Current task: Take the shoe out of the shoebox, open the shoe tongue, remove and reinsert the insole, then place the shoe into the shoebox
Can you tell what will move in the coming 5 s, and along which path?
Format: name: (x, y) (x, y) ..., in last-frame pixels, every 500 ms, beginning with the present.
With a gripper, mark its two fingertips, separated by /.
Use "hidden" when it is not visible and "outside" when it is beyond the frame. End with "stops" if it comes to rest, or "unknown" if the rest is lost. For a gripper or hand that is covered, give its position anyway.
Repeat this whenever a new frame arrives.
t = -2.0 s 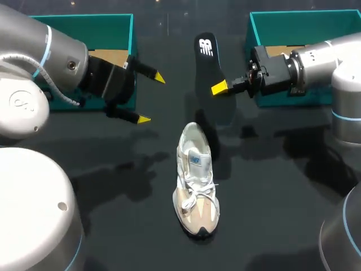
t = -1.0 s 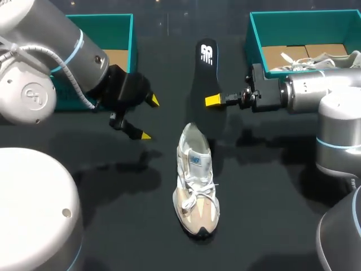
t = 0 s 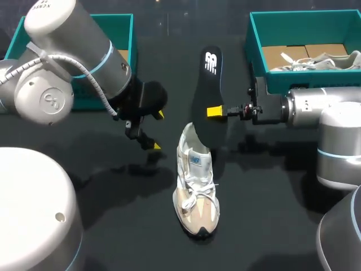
black insole: (210, 100) (207, 98) (202, 98) (200, 98) (197, 99) (195, 99) (196, 103) (196, 113) (195, 121) (194, 129) (192, 135)
robot's left gripper: (160, 122)/(157, 149) (166, 131)/(161, 156) (170, 134)/(166, 158) (174, 137)/(168, 161) stops
robot's right gripper: (207, 113)/(207, 114) (204, 112)/(204, 113) (199, 112)/(199, 112) (194, 109)/(194, 109) (192, 110)/(192, 110) (190, 117)/(190, 117) (193, 120)/(193, 120) (192, 130)/(192, 130) (191, 139)/(191, 138) (190, 147)/(191, 146) (189, 152)/(189, 152)

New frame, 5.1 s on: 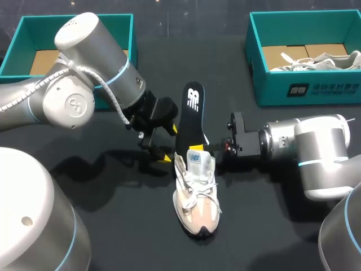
black insole: (192, 135) (193, 132) (192, 130) (191, 129) (191, 129) (193, 143) (195, 147) (196, 147) (197, 156) (199, 160) (202, 162)
white and beige sneaker: (196, 181) (196, 179) (197, 180) (197, 181) (197, 181) (197, 181) (198, 181) (198, 181) (198, 181) (201, 176) (204, 178)
robot's right gripper: (189, 152)/(189, 151) (189, 150)/(189, 149) (188, 148)/(187, 146) (187, 140)/(186, 138) (187, 129)/(187, 129) (188, 145)/(188, 145) (185, 146)/(184, 144) (184, 133)/(184, 131) (184, 143)/(184, 143) (182, 150)/(182, 149) (186, 139)/(186, 137)

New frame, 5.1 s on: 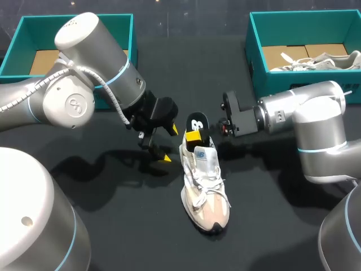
black insole: (202, 163) (204, 164) (203, 174) (204, 174) (204, 175) (204, 179) stops
robot's left gripper: (174, 137)/(168, 161) (174, 137)/(168, 161) (174, 137)/(168, 161) (174, 137)/(168, 161) (174, 137)/(168, 161) (174, 137)/(168, 161) (174, 137)/(168, 161) (174, 137)/(168, 161) (173, 137)/(167, 161) (166, 133)/(160, 156) (153, 126)/(146, 150)
robot's right gripper: (186, 138)/(185, 136) (189, 136)/(189, 135) (186, 149)/(186, 149) (185, 143)/(185, 142) (194, 136)/(194, 135) (190, 146)/(190, 146) (190, 140)/(191, 139) (193, 143)/(193, 143) (192, 141)/(194, 141) (207, 137)/(209, 137) (228, 133)/(231, 134)

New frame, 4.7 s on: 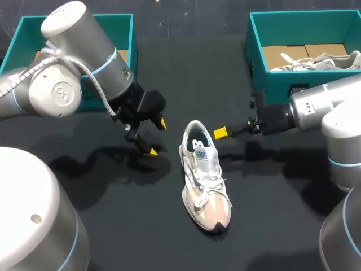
robot's left gripper: (162, 131)/(154, 155) (148, 122)/(140, 145) (138, 113)/(129, 136) (119, 96)/(109, 119) (111, 91)/(99, 115) (95, 79)/(74, 101) (89, 76)/(67, 97) stops
robot's right gripper: (215, 136)/(217, 137) (237, 131)/(240, 133) (252, 118)/(258, 121) (258, 107)/(259, 108) (248, 108)/(248, 108) (219, 114)/(219, 115) (206, 118)/(206, 118) (195, 128)/(195, 128) (197, 137)/(197, 137) (205, 150)/(205, 150) (209, 160)/(209, 160)

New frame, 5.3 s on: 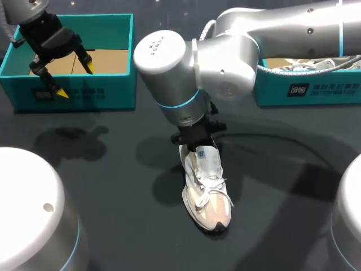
robot's right gripper: (208, 153)/(208, 153) (210, 154)/(210, 154) (202, 151)/(202, 151) (199, 155)/(199, 155) (196, 149)/(196, 149) (197, 154)/(197, 154) (199, 151)/(199, 151) (198, 153)/(203, 152) (196, 153)/(204, 151) (190, 156)/(206, 153) (183, 158)/(212, 152)

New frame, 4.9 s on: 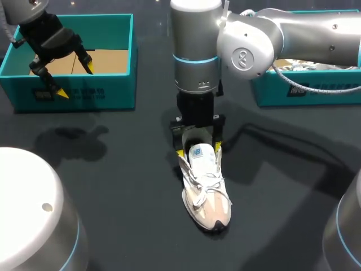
robot's right gripper: (183, 158)/(212, 152) (184, 157)/(214, 152) (188, 157)/(216, 153) (188, 158)/(217, 154) (191, 160)/(215, 157) (196, 166)/(214, 164) (201, 176)/(216, 175) (207, 167)/(216, 166) (200, 158)/(207, 157) stops

